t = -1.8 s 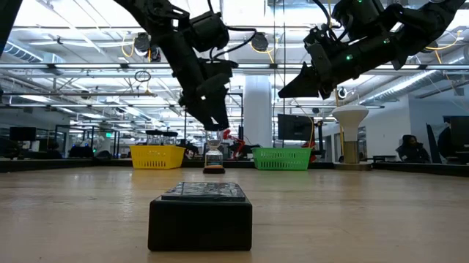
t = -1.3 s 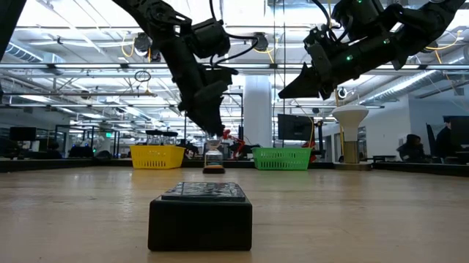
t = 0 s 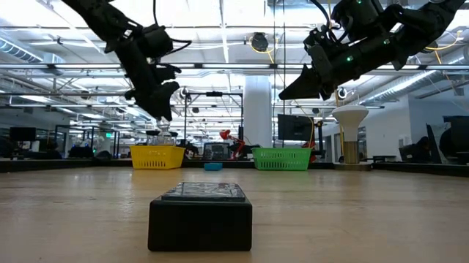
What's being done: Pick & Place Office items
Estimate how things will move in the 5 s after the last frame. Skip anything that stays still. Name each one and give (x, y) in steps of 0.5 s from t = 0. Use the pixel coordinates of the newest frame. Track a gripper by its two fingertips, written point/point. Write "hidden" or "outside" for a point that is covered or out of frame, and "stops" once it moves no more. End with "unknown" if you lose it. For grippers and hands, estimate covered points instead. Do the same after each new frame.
hourglass with orange sand: (165, 137) (169, 148) (168, 149) (167, 149) stops
robot's left gripper: (162, 120)/(171, 120) (167, 131)/(176, 133) (166, 130)/(175, 132) (168, 131)/(176, 132) (164, 118)/(173, 121) (149, 119)/(153, 121) (151, 140)/(151, 140) (159, 136)/(159, 136) (155, 140)/(155, 140) (161, 136)/(161, 137) (159, 138)/(159, 138)

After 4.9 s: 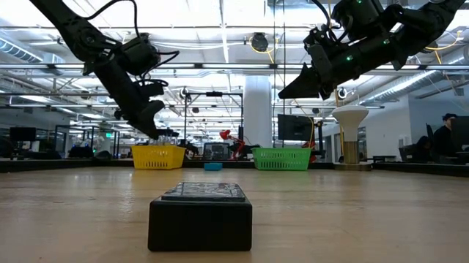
robot's left gripper: (159, 138)/(159, 138) (160, 133)/(161, 133) (170, 121)/(170, 121) (208, 136)/(209, 136) (208, 158)/(223, 160) (206, 163)/(219, 165) (206, 166)/(212, 168) (213, 159)/(214, 161) (207, 154)/(217, 157) (204, 160)/(216, 163) (203, 161)/(214, 164)

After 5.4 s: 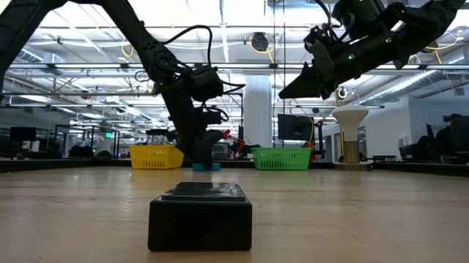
flat blue eraser: (207, 167) (240, 159) (261, 163) (259, 170) (259, 170) (259, 170) (259, 170) (259, 170) (270, 156) (282, 142) hidden
robot's left gripper: (202, 166)/(211, 169) (232, 161)/(236, 162) (253, 169)/(257, 173) (225, 148)/(224, 151) (189, 102)/(189, 102) (183, 107)/(183, 106) stops
robot's right gripper: (279, 95)/(279, 95) (279, 95)/(279, 95) (281, 99)/(281, 99) (281, 106)/(282, 107) (266, 132)/(268, 132) (253, 153)/(257, 151) (255, 161)/(256, 159) (255, 174)/(256, 172) (262, 136)/(267, 136) (280, 134)/(289, 135) (282, 148)/(291, 148)

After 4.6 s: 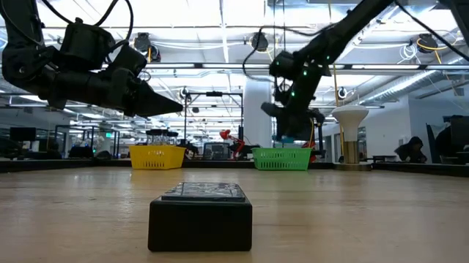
small yellow-green container: hidden hidden hidden hidden hidden hidden hidden hidden hidden (392, 137) (328, 150)
robot's left gripper: (183, 108)/(183, 107) (183, 108)/(183, 107) (183, 108)/(183, 107) (183, 108)/(183, 107) (183, 108)/(183, 107) (183, 108)/(183, 107) (183, 108)/(183, 107) (183, 109)/(182, 108) (181, 114)/(181, 113) (181, 115)/(181, 114) (178, 123)/(178, 122)
robot's right gripper: (279, 140)/(288, 140) (283, 148)/(292, 148) (287, 151)/(296, 152) (285, 151)/(298, 152) (280, 130)/(287, 130) (269, 113)/(269, 113) (365, 140)/(365, 140) outside outside outside (289, 170)/(290, 169)

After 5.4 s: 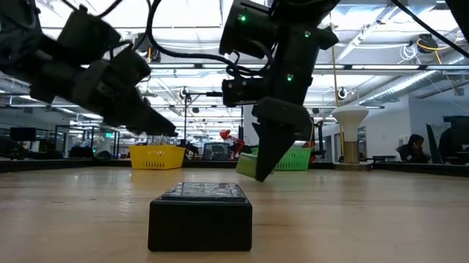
small yellow-green container: (252, 167) (237, 160) (225, 153) (210, 123) (195, 92) (185, 64) (191, 52) (198, 69) (205, 127) (196, 163) (191, 168)
robot's left gripper: (174, 129)/(172, 127) (214, 153)/(211, 149) (230, 151)/(229, 148) (221, 146)/(219, 145) (188, 85)/(181, 70) (193, 67)/(184, 51) (198, 60)/(189, 43) (194, 87)/(180, 62) (157, 109)/(155, 103) (155, 115)/(154, 113) (159, 112)/(158, 109)
robot's right gripper: (257, 180)/(258, 176) (240, 170)/(242, 167) (230, 166)/(232, 163) (228, 154)/(230, 150) (212, 87)/(215, 74) (188, 64)/(194, 51) (186, 50)/(190, 43) (195, 62)/(198, 57) (200, 128)/(203, 128) (197, 166)/(200, 164) (187, 128)/(191, 128)

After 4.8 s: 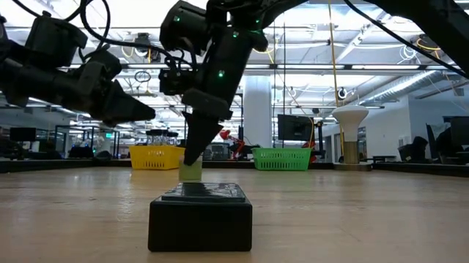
robot's left gripper: (156, 115)/(155, 112) (166, 124)/(165, 122) (170, 118)/(172, 111) (188, 144)/(200, 132) (187, 165)/(199, 161) (188, 167)/(193, 166) (155, 113)/(153, 109) outside outside outside outside
robot's right gripper: (187, 161)/(192, 158) (213, 124)/(213, 124) (264, 91)/(264, 91) (268, 84)/(268, 84) (268, 84)/(268, 84) (268, 84)/(268, 84) (269, 85)/(269, 85) (268, 85)/(268, 85) (268, 85)/(268, 85) (269, 86)/(269, 86) (271, 91)/(271, 91)

